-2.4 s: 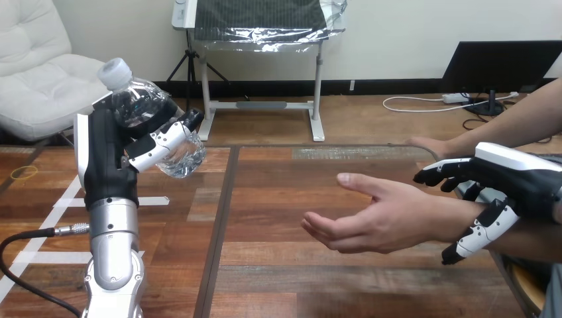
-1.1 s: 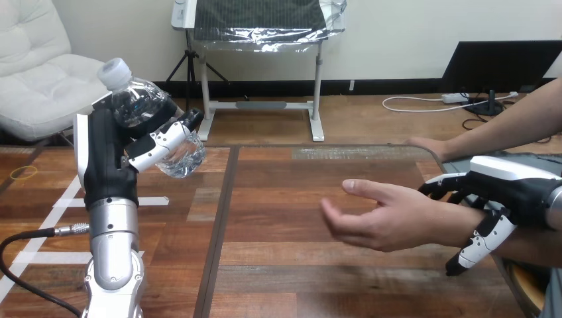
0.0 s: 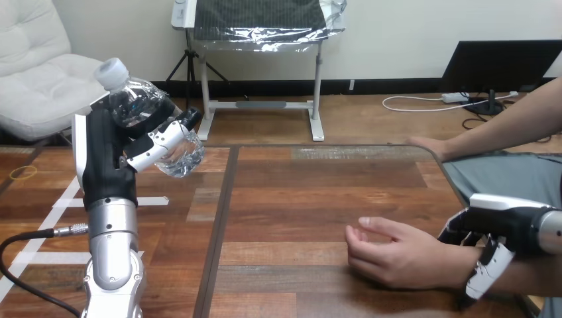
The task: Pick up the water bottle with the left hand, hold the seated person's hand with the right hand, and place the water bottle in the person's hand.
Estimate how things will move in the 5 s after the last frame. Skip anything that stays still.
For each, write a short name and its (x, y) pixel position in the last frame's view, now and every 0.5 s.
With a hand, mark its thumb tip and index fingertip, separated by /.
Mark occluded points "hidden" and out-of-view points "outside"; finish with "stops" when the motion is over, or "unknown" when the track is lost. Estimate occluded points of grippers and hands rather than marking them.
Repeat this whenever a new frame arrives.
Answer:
clear plastic water bottle: (153, 120) (152, 120) (149, 118) (146, 118) (146, 118) stops
left robot hand: (197, 113)/(169, 105) (196, 113)/(169, 104) (194, 111)/(166, 103) (191, 111)/(163, 102) (191, 111)/(162, 102) (191, 111)/(162, 102) (189, 110)/(161, 101) (189, 110)/(161, 101) (188, 109)/(160, 101) stops
right robot hand: (460, 306)/(437, 242) (457, 309)/(443, 246) (445, 310)/(445, 251) (435, 301)/(445, 251) (434, 298)/(443, 248) (441, 295)/(442, 242) (452, 297)/(441, 236) (459, 302)/(440, 234) (460, 307)/(441, 237) stops
human hand on the left: (359, 221)/(346, 228) (364, 215)/(351, 223) (365, 217)/(353, 226) (365, 214)/(348, 226) (362, 212)/(339, 227) (362, 202)/(332, 222) (361, 195)/(327, 220) (361, 193)/(325, 220) (364, 200)/(328, 228) (366, 207)/(332, 234) (364, 207)/(333, 232)

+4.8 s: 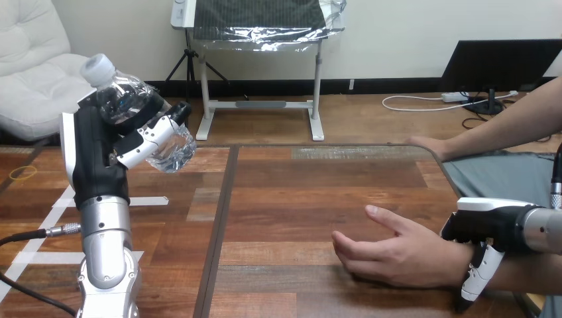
clear plastic water bottle: (143, 115) (142, 114) (142, 114) (142, 114) (143, 114) (145, 113) (152, 107) (165, 101) (190, 103) (222, 106) (254, 108)
left robot hand: (186, 106)/(159, 98) (186, 105)/(159, 97) (186, 105)/(159, 97) (186, 105)/(159, 97) (187, 105)/(160, 97) (190, 104)/(162, 96) (197, 99)/(169, 91) (209, 93)/(181, 86) (232, 95)/(204, 87) (261, 99)/(234, 89) (291, 102)/(264, 91)
right robot hand: (459, 308)/(440, 241) (455, 309)/(439, 240) (452, 307)/(438, 237) (450, 300)/(437, 231) (446, 288)/(436, 219) (442, 274)/(435, 203) (440, 262)/(433, 189) (437, 252)/(432, 178) (432, 242)/(427, 169) (419, 237)/(413, 164) (405, 232)/(400, 159)
human hand on the left: (366, 207)/(334, 233) (362, 207)/(332, 232) (358, 207)/(330, 231) (357, 199)/(326, 224) (358, 181)/(318, 211) (357, 162)/(312, 194) (354, 149)/(308, 182) (351, 137)/(304, 174) (348, 124)/(300, 165) (336, 119)/(287, 162) (325, 114)/(275, 159)

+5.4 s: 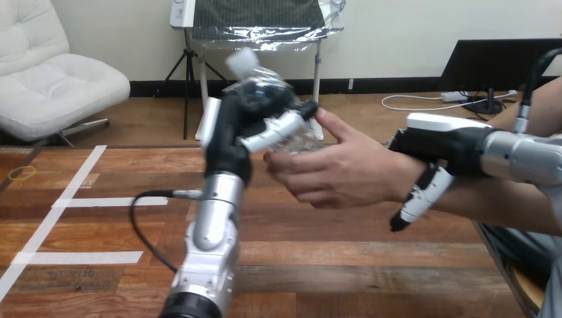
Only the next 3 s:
clear plastic water bottle: (280, 110) (291, 112) (292, 110) (296, 108) (301, 105) (306, 104) (311, 104)
left robot hand: (314, 105)/(288, 93) (333, 110)/(305, 97) (334, 107)/(307, 95) (339, 106)/(312, 93) (346, 106)/(321, 86) (349, 103)/(326, 71) (344, 88)/(321, 53)
right robot hand: (394, 228)/(389, 156) (385, 224)/(379, 152) (381, 225)/(375, 151) (380, 226)/(375, 152) (382, 227)/(377, 152) (383, 226)/(380, 154) (378, 218)/(384, 157)
human hand on the left: (315, 111)/(265, 157) (313, 96)/(280, 154) (313, 94)/(280, 151) (319, 92)/(284, 148) (324, 90)/(288, 147) (330, 92)/(292, 148) (338, 97)/(294, 147)

